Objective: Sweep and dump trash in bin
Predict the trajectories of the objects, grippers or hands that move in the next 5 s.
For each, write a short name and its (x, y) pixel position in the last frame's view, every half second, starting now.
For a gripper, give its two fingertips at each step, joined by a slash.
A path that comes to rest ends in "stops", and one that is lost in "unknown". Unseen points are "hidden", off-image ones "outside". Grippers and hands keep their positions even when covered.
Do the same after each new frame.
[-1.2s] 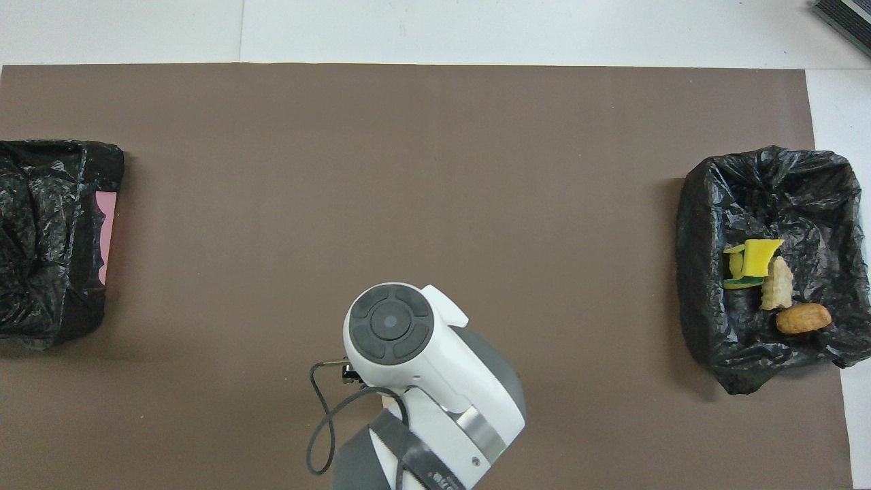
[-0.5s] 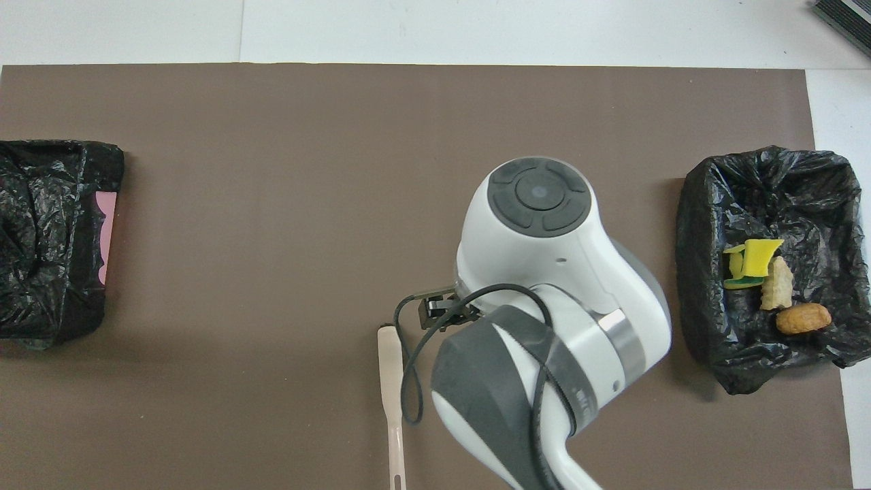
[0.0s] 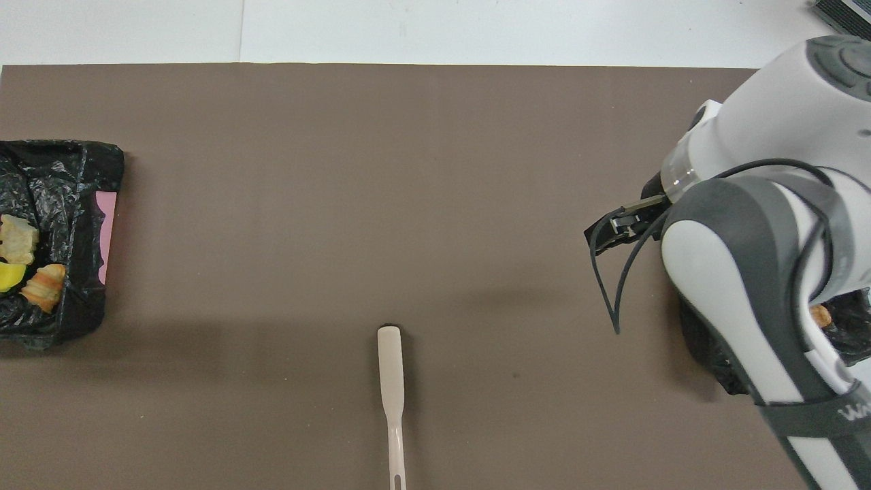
beige dustpan: hidden (0, 293) (127, 236) (228, 197) (298, 192) (353, 195) (377, 203) (385, 211) stops
robot's left gripper: outside outside (50, 314)/(31, 300) (209, 269)/(189, 264) (343, 250)/(325, 249) (373, 259)/(356, 257) (382, 262)/(366, 261) (393, 264)/(358, 262) (350, 240)/(296, 240) (209, 224)/(141, 221) (83, 245)/(2, 235)
robot's right gripper: (649, 233)/(593, 248) (732, 216)/(672, 223) (769, 211)/(704, 213) (785, 225)/(713, 228) (786, 228)/(714, 229) (790, 228)/(717, 228) (791, 228)/(718, 228) (789, 231)/(716, 232) (804, 232)/(729, 232) stops

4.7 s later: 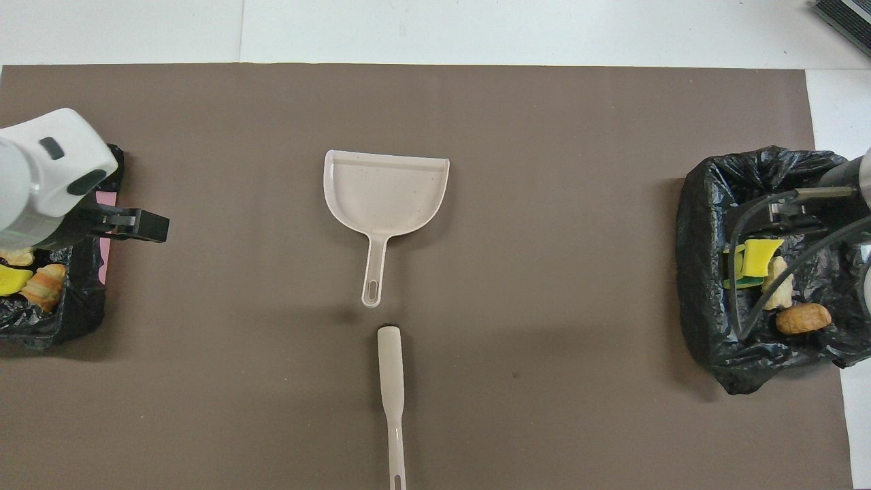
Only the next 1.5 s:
robot's left gripper: (158, 233)/(84, 226) (44, 253)/outside (38, 247)/outside (54, 254)/outside

